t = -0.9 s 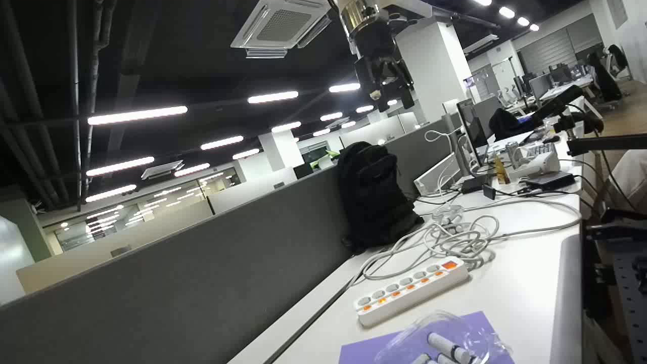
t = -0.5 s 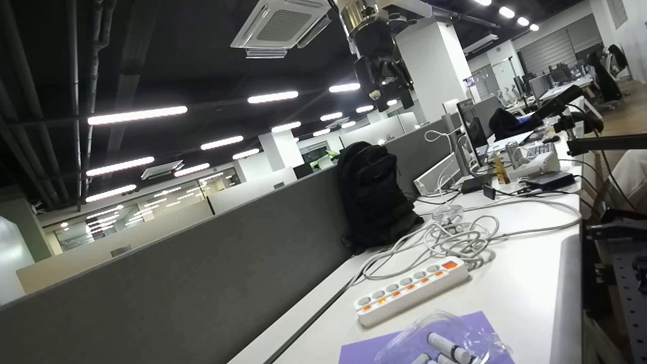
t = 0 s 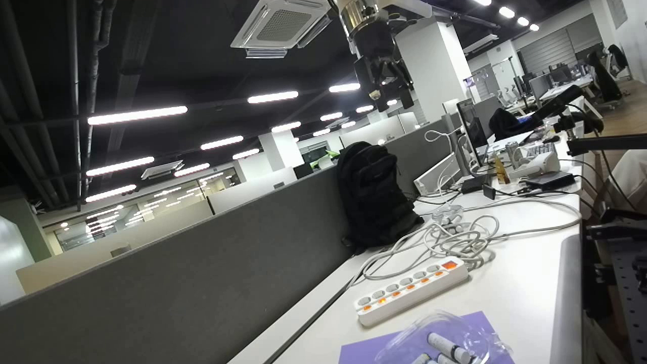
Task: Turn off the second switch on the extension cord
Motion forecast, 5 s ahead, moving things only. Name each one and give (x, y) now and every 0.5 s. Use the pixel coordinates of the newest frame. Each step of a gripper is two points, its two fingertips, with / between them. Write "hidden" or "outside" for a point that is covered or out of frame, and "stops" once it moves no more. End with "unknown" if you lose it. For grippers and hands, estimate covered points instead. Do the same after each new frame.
black robot gripper: (383, 110)/(409, 106) (383, 110)/(409, 106) (375, 138)/(401, 132) (364, 192)/(390, 185) (361, 220)/(385, 213) (359, 240)/(379, 233) (366, 260)/(375, 255) (377, 271)/(382, 267) (384, 277)/(387, 274) (388, 282)/(391, 279) (391, 286)/(395, 284)

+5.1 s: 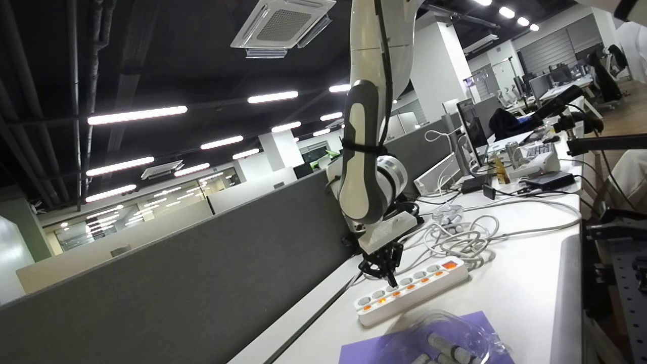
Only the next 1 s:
black robot gripper: (392, 287)/(396, 285) (387, 293)/(390, 291) (381, 299)/(384, 297)

